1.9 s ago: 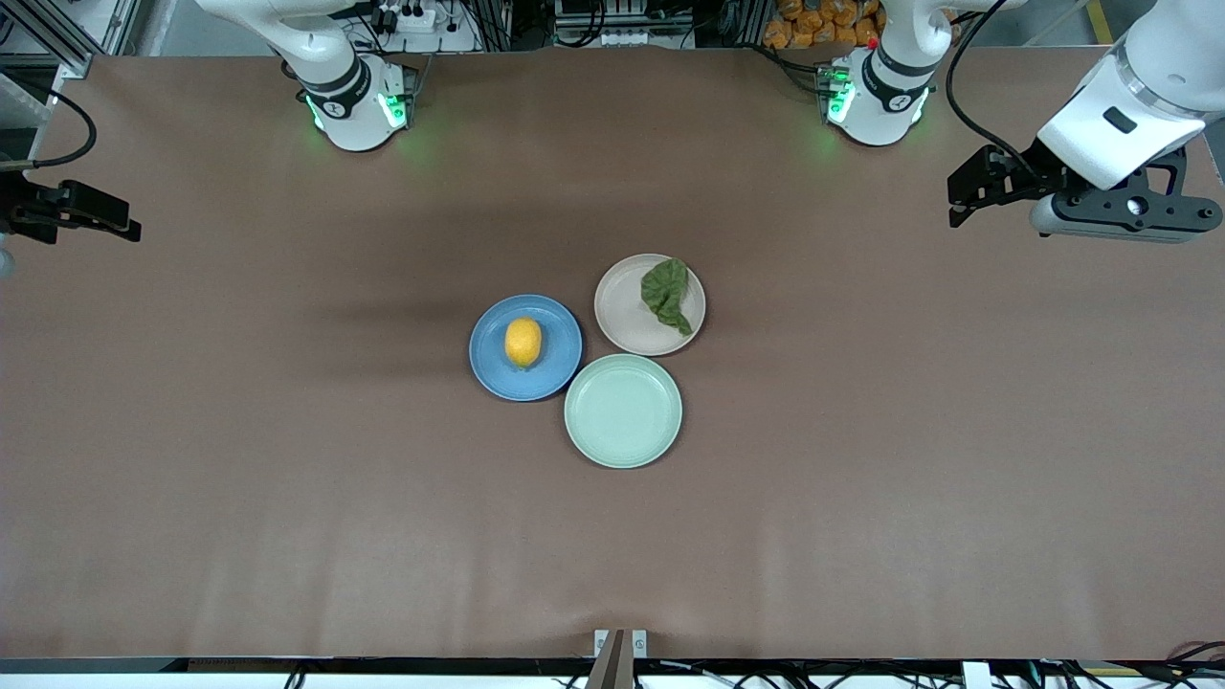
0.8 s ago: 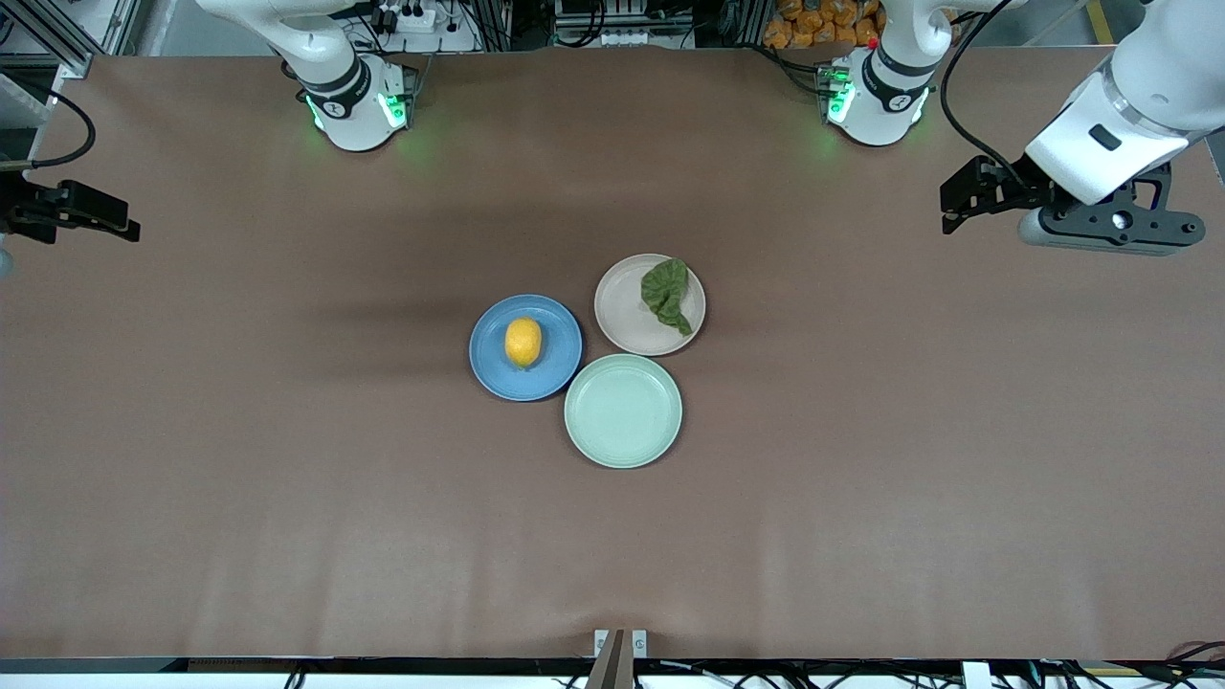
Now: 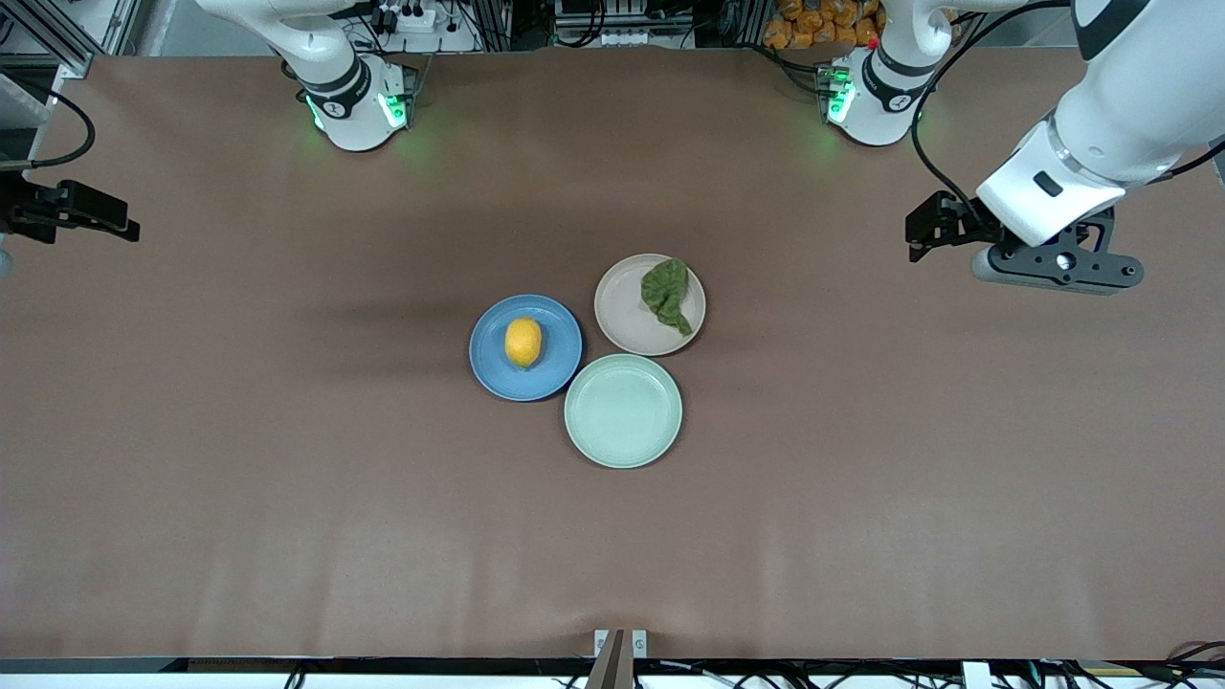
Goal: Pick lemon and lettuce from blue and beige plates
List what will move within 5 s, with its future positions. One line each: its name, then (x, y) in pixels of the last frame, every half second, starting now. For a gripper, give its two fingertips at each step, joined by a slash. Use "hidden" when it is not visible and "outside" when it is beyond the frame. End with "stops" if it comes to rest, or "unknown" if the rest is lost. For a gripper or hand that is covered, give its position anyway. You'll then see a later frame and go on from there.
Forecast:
robot's left gripper: (915, 256)/(993, 266) (902, 259)/(979, 268) (852, 263)/(926, 272) (776, 278)/(844, 287) (653, 280)/(714, 283) (640, 283)/(694, 286) (648, 301)/(698, 304) (642, 303)/(690, 308) (643, 298)/(690, 304) (639, 291)/(684, 298) (653, 295)/(671, 297)
robot's right gripper: (59, 236)/(136, 234) (61, 236)/(139, 234) (62, 236)/(139, 234) (77, 235)/(154, 232) (136, 240)/(212, 238) (214, 286)/(283, 282) (282, 309)/(349, 308) (339, 330)/(402, 332) (391, 335)/(450, 338) (430, 334)/(486, 336) (463, 328)/(516, 333)

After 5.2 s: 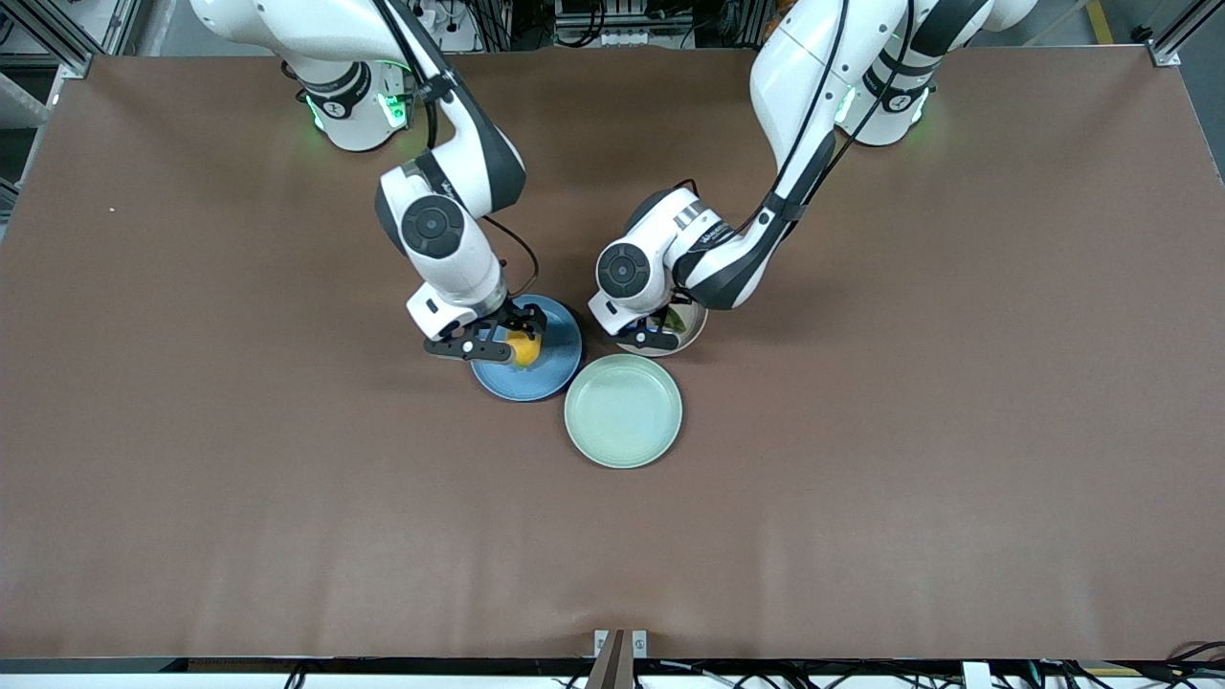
yellow lemon: (523, 343) (523, 343) (523, 343) (523, 343) (523, 343) (521, 345) (511, 355) (487, 371) (442, 392) (388, 405) (325, 406)
green lettuce leaf: (666, 293) (664, 293) hidden hidden (825, 371) (873, 404) (858, 443) (852, 454) stops
robot's left gripper: (659, 297)/(662, 297) (656, 305)/(658, 305) (686, 320)/(688, 320) (756, 359)/(758, 359) (822, 386)/(824, 385) (881, 417)/(883, 417) (852, 440)/(879, 442) (845, 455)/(900, 458) (856, 423)/(911, 426) (874, 365)/(931, 369) (892, 316)/(953, 317)
robot's right gripper: (479, 330)/(531, 335) (491, 332)/(540, 338) (503, 333)/(551, 339) (507, 334)/(554, 340) (509, 335)/(554, 341) (514, 339)/(542, 343) (504, 341)/(533, 348) (478, 356)/(508, 363) (433, 370)/(465, 374) (379, 384)/(412, 386) (320, 387)/(354, 387)

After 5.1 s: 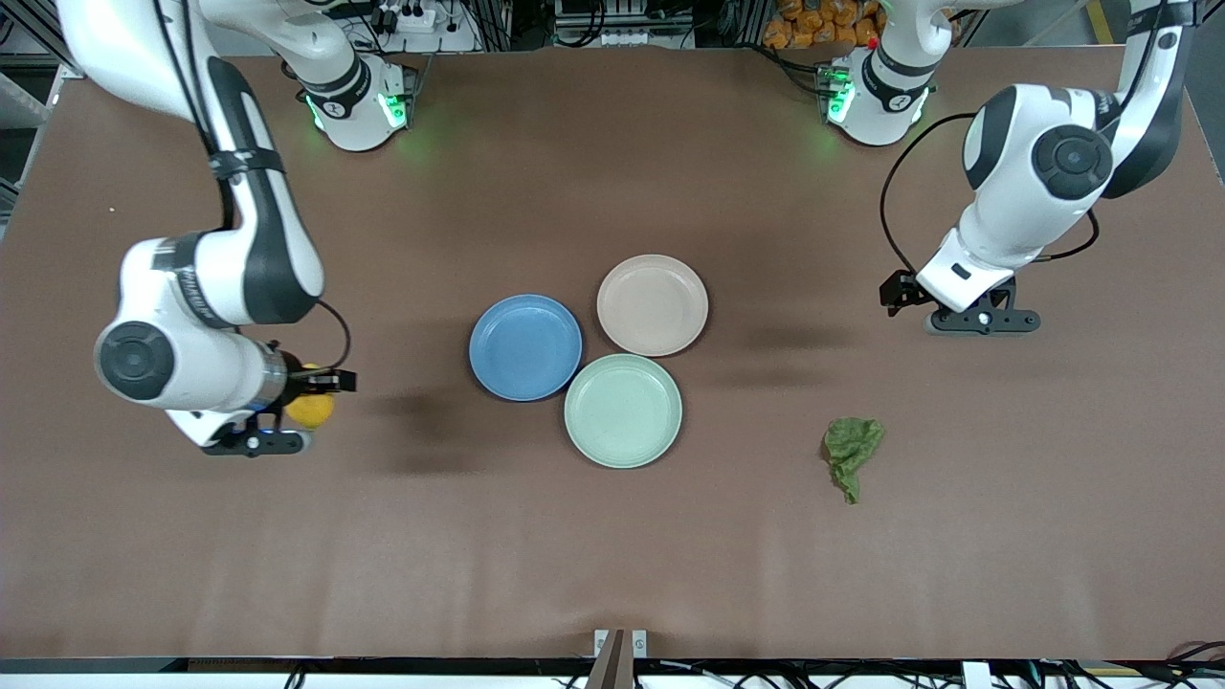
yellow lemon: (308, 406) (279, 394) (260, 383) (273, 379) (285, 379) (293, 380) (300, 381) stops
robot's left gripper: (893, 313)/(953, 313) (905, 299)/(973, 301) (947, 274)/(1025, 274) (978, 255)/(1060, 253) (1001, 235)/(1084, 231) (1002, 231)/(1085, 227) (1010, 233)/(1093, 228) (1024, 239)/(1108, 234) (1035, 240)/(1118, 234) (1023, 236)/(1108, 235) (1015, 232)/(1101, 232)
robot's right gripper: (303, 386)/(337, 385) (260, 379)/(293, 376) (255, 368)/(288, 365) (271, 369)/(301, 367) (282, 373)/(312, 371) (293, 377)/(321, 374) (290, 380)/(331, 375) (276, 379)/(326, 373) (230, 379)/(285, 373) (178, 354)/(236, 348) (118, 328)/(182, 321)

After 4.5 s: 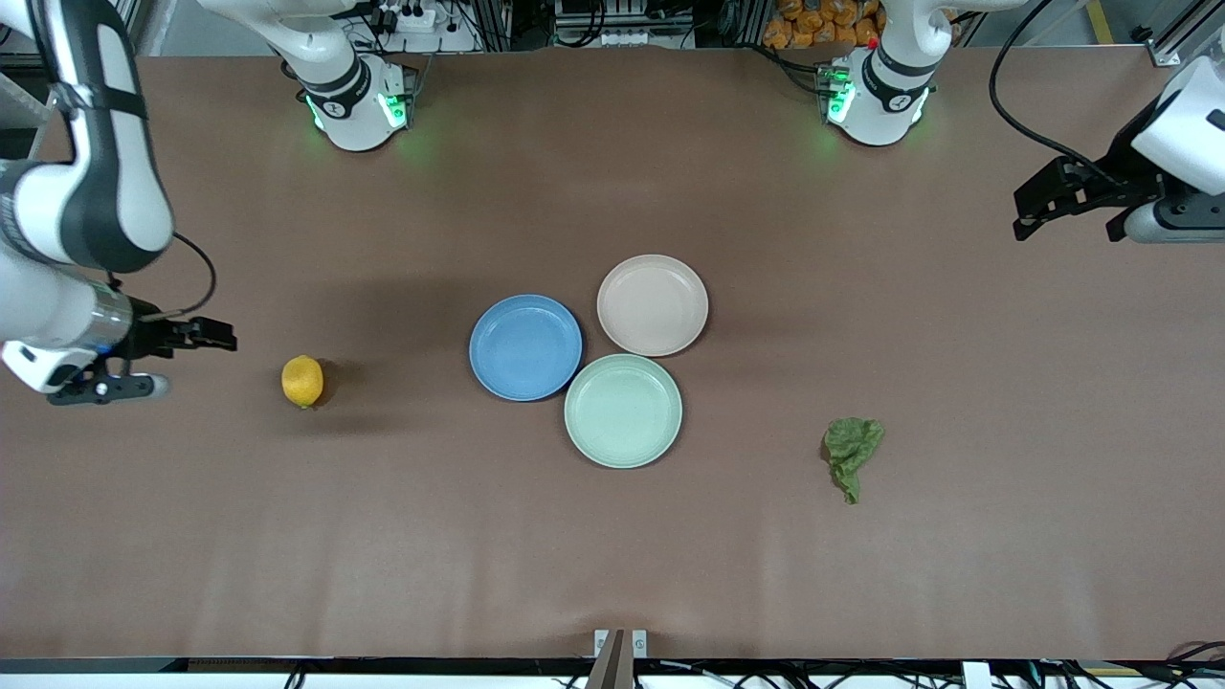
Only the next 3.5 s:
robot's right gripper: (173, 352)/(232, 345) (113, 326)/(178, 319) (87, 275)/(157, 269) (73, 246)/(147, 242) (61, 243)/(138, 238) (65, 260)/(143, 254) stops

